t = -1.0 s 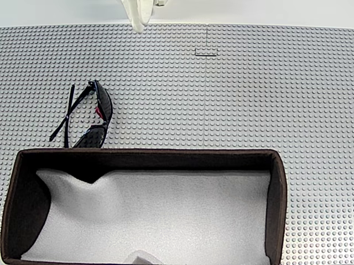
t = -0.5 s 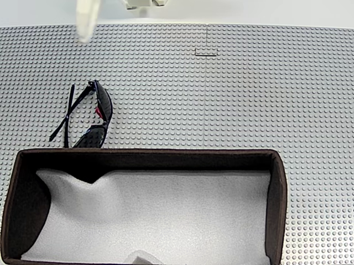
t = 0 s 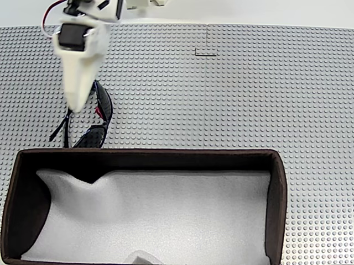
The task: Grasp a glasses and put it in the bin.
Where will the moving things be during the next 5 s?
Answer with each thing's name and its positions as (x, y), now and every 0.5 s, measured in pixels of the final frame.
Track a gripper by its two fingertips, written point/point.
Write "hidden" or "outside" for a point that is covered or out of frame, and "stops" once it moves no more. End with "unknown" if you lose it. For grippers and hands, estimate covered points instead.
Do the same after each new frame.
black and red sunglasses: (88, 119) (88, 119) (88, 119) (92, 123) (85, 124) (77, 126) (66, 99) (55, 73) (56, 105) (84, 199) (123, 235)
white robot gripper: (74, 111)/(78, 109) (55, 119)/(64, 116) (59, 131)/(86, 125) (71, 130)/(98, 124) (85, 131)/(103, 126) (100, 132)/(108, 128) (97, 104)/(106, 101) (94, 76)/(104, 74) (98, 106)/(107, 102) (105, 152)/(118, 153) (71, 74)/(92, 91)

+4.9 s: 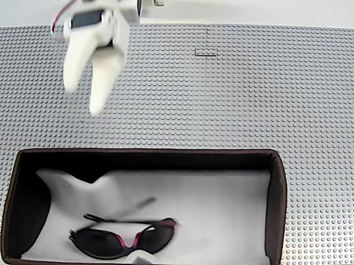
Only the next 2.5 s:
white robot gripper: (69, 91)/(95, 113) (79, 8)/(84, 3) (65, 2)/(71, 0) outside outside (86, 6)/(91, 2)

